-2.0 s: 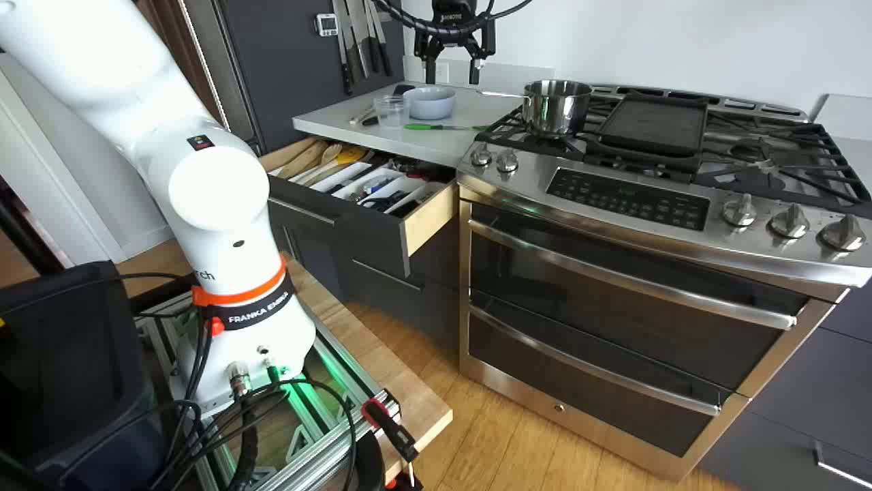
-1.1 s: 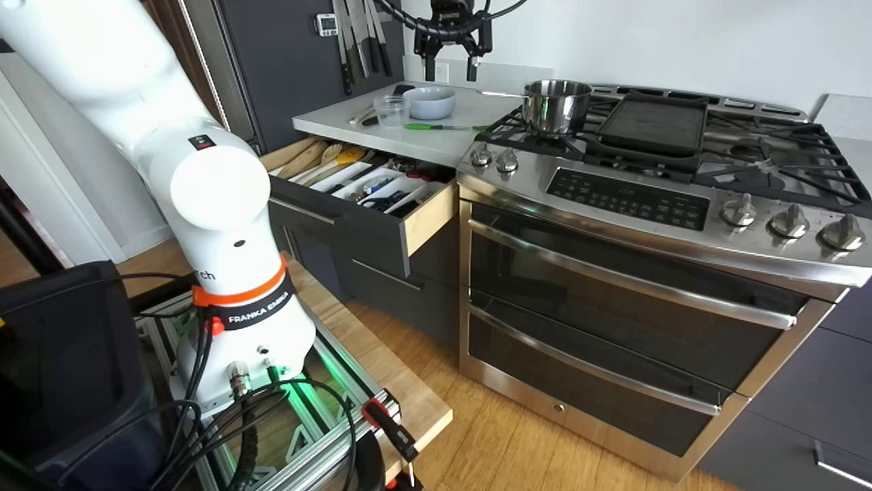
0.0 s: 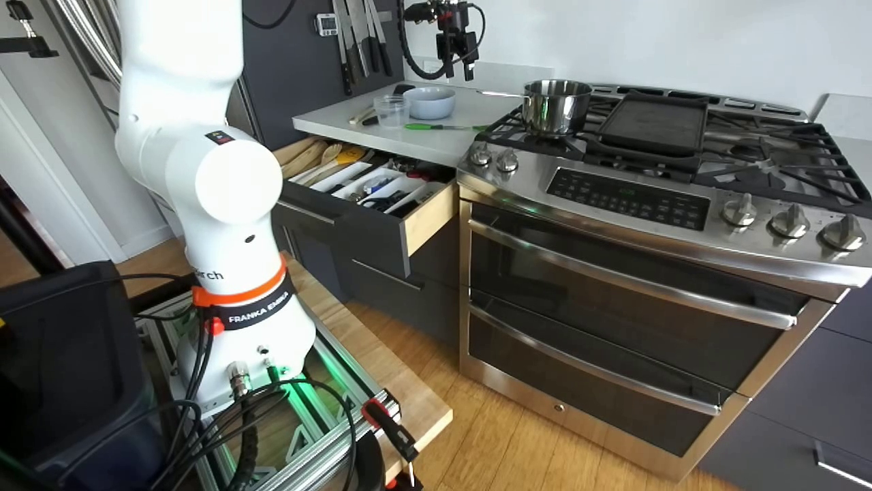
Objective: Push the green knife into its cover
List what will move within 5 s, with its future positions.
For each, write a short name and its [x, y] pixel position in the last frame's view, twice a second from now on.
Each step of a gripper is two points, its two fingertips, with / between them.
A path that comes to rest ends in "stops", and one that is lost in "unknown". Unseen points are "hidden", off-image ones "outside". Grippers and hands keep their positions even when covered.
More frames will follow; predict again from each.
gripper: [470, 80]/[452, 78] [476, 93]/[460, 94] [477, 95]/[464, 93] [480, 114]/[472, 106] [479, 123]/[472, 114] [484, 128]/[477, 119] [485, 132]/[477, 123] stops

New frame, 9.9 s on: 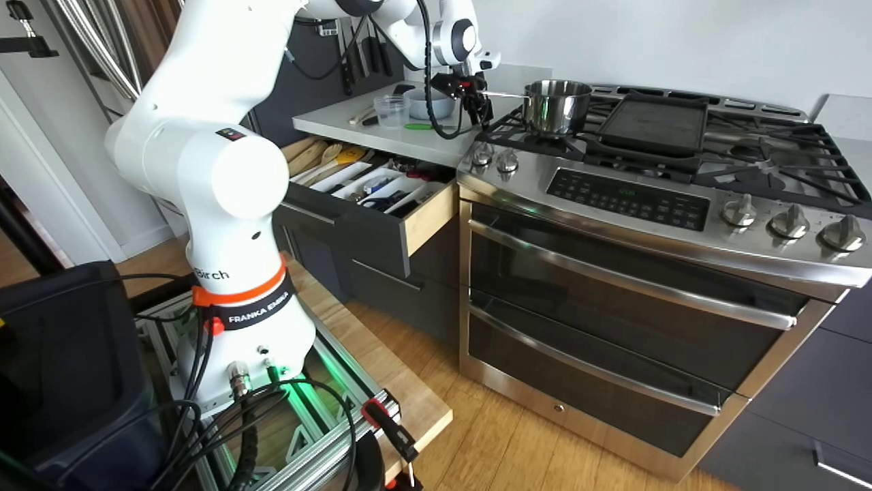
gripper: [487, 131]/[476, 125] [486, 130]/[478, 125] [485, 129]/[480, 126] [484, 129]/[480, 126] [481, 128]/[478, 126] [478, 129]/[476, 127] [471, 130]/[469, 129] [469, 131]/[468, 129] [471, 129]/[472, 127] [467, 131]/[469, 128] [463, 130]/[465, 127]

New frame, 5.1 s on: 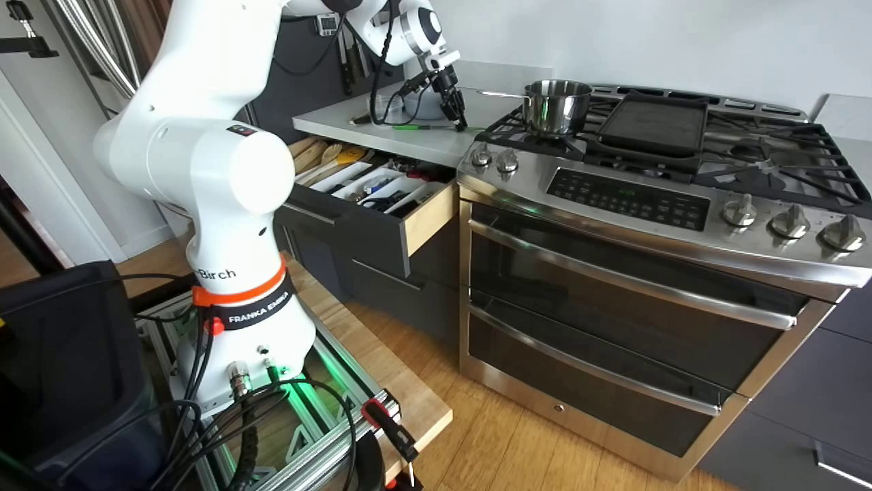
gripper: [463, 130]/[465, 127] [462, 129]/[463, 126] [461, 129]/[461, 126] [455, 128]/[455, 125] [450, 128]/[449, 124] [453, 123]/[452, 114] [454, 113]/[453, 103] [440, 105]/[440, 97] [436, 107]/[436, 99] [413, 115]/[412, 107] [406, 126]/[405, 117]

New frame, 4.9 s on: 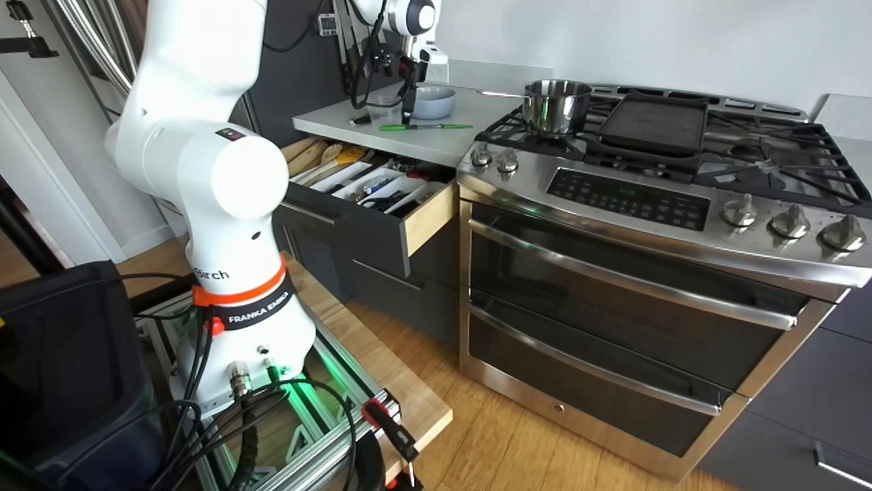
green knife: [416, 127] [416, 127] [416, 127] [416, 127] [416, 128] [416, 128] [421, 128] [427, 128] [431, 127] [439, 126] [448, 124]
green knife cover: [450, 125] [450, 125] [450, 125] [450, 125] [450, 125] [450, 125] [454, 126] [460, 127] [463, 126] [469, 125] [477, 124]
gripper: [406, 125]/[405, 116] [407, 134]/[406, 124] [409, 137]/[408, 126] [408, 136]/[408, 128] [408, 131]/[408, 129] [408, 131]/[408, 129] [410, 131]/[410, 129] [421, 131]/[421, 129] [425, 131]/[425, 128] [434, 130]/[434, 127] [445, 128]/[445, 125]

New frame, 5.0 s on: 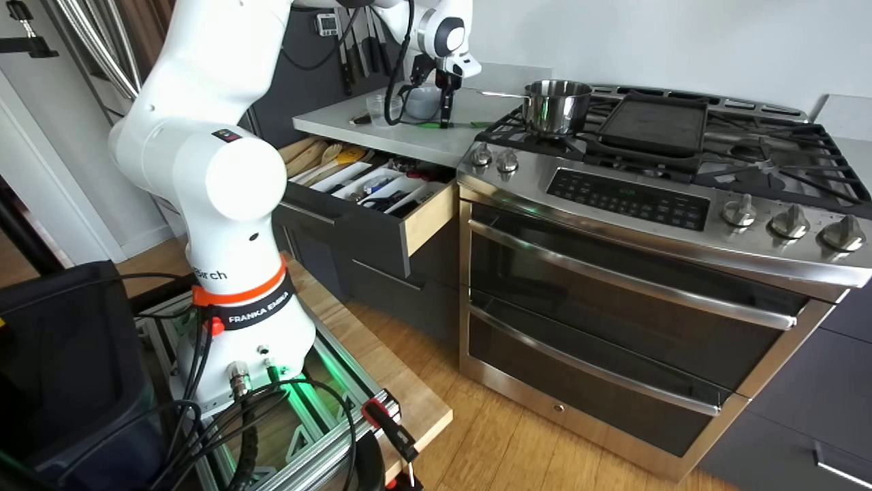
gripper: [445, 128]/[445, 125] [447, 128]/[447, 124] [445, 128]/[446, 124] [436, 126]/[435, 123] [434, 125]/[434, 122] [436, 124]/[436, 121] [441, 122]/[441, 119] [448, 121]/[449, 117] [455, 120]/[457, 116] [459, 120]/[461, 116] [465, 120]/[467, 117]

